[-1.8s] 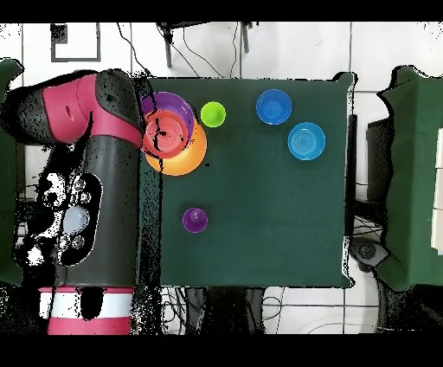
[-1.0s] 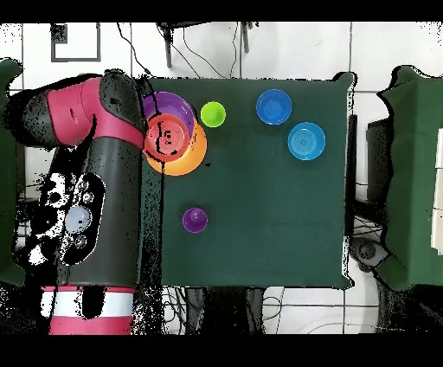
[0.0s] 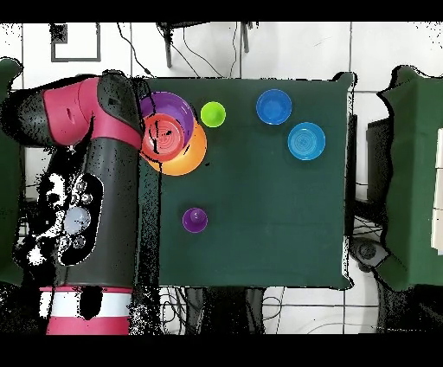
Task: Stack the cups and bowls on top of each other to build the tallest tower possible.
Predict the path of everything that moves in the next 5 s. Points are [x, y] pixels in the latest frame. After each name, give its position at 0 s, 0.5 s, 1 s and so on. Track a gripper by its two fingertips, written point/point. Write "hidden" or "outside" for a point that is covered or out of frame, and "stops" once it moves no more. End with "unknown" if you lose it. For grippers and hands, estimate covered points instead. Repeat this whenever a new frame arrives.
gripper: [141, 125]/[141, 125] [141, 125]/[141, 125] [134, 122]/[148, 128] [134, 122]/[148, 128] [130, 121]/[144, 127] [123, 120]/[138, 128] [140, 113]/[155, 122] [177, 98]/[192, 110] [214, 100]/[227, 112] [231, 119]/[243, 130] [240, 143]/[251, 154]

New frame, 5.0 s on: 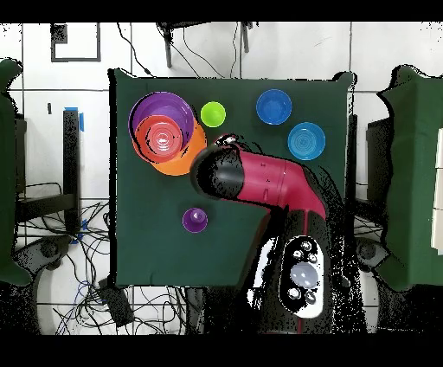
gripper: [240, 143]/[251, 154] [242, 170]/[253, 181] [230, 157]/[241, 167] [240, 143]/[250, 153] [245, 137]/[255, 147] [241, 122]/[250, 133] [235, 112]/[243, 124] [229, 110]/[237, 121] [227, 108]/[235, 119] [223, 109]/[230, 121] [218, 111]/[225, 122]

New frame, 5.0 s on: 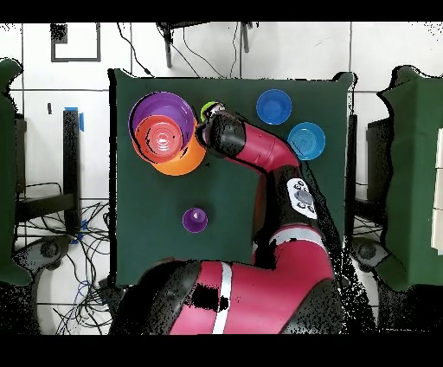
green cup: [213, 114] [213, 114] [208, 115] [211, 114] [214, 109] [212, 96] [219, 83] [226, 77] [225, 72] [229, 47] hidden
gripper: [218, 111]/[225, 122] [216, 114]/[223, 125] [216, 119]/[218, 122] [222, 122]/[222, 122] [223, 120]/[223, 120] [225, 103]/[225, 103] [230, 91]/[230, 91] [244, 86]/[244, 86] [240, 88]/[240, 88] [241, 54]/[241, 54] [225, 22]/[225, 22]

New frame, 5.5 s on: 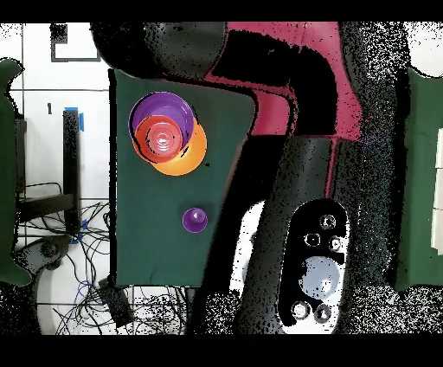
green cup: hidden hidden hidden hidden hidden hidden [177, 40] [171, 51] [170, 65] [158, 74] [151, 83]
gripper: [205, 20]/[205, 20] [210, 30]/[210, 30] [211, 44]/[211, 44] [207, 48]/[207, 48] [202, 42]/[202, 42] [185, 43]/[185, 43] [177, 47]/[177, 47] [185, 61]/[185, 61] [186, 77]/[186, 77] [175, 84]/[175, 84] [166, 93]/[166, 93]

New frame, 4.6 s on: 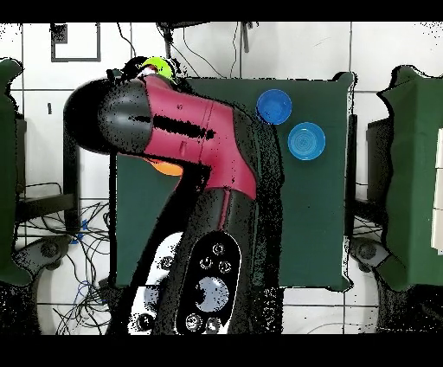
green cup: [155, 75] [150, 85] [152, 98] [148, 108] [145, 114] [143, 119] [145, 125] [150, 132] [154, 132] [157, 126] [159, 125]
gripper: [173, 85]/[173, 85] [166, 95]/[166, 95] [167, 108]/[167, 108] [164, 119]/[164, 119] [158, 123]/[158, 123] [157, 127]/[157, 127] [159, 134]/[159, 134] [163, 143]/[163, 143] [166, 141]/[166, 141] [169, 134]/[169, 134] [172, 131]/[172, 131]

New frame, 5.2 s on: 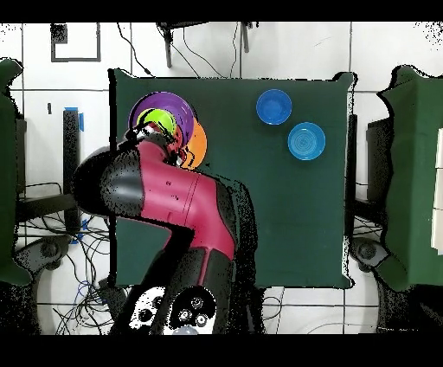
red bowl: [159, 139] [159, 139] [159, 139] [159, 139] [159, 139] [168, 165] [199, 161] [208, 152] [208, 152] hidden hidden
green cup: [160, 125] [162, 132] [162, 133] [157, 134] [157, 134] hidden hidden hidden hidden [198, 235] [201, 232]
purple cup: hidden hidden hidden hidden hidden hidden hidden hidden [176, 257] [181, 257] [189, 256]
red cup: hidden hidden hidden hidden hidden [167, 139] [164, 131] stops
gripper: [172, 135]/[172, 135] [173, 142]/[173, 142] [172, 142]/[172, 142] [169, 143]/[169, 143] [166, 140]/[169, 143] [160, 135]/[172, 148] [159, 134]/[171, 147] [159, 134]/[171, 147] [167, 132]/[179, 145] [207, 126]/[217, 141] [243, 117]/[251, 132]

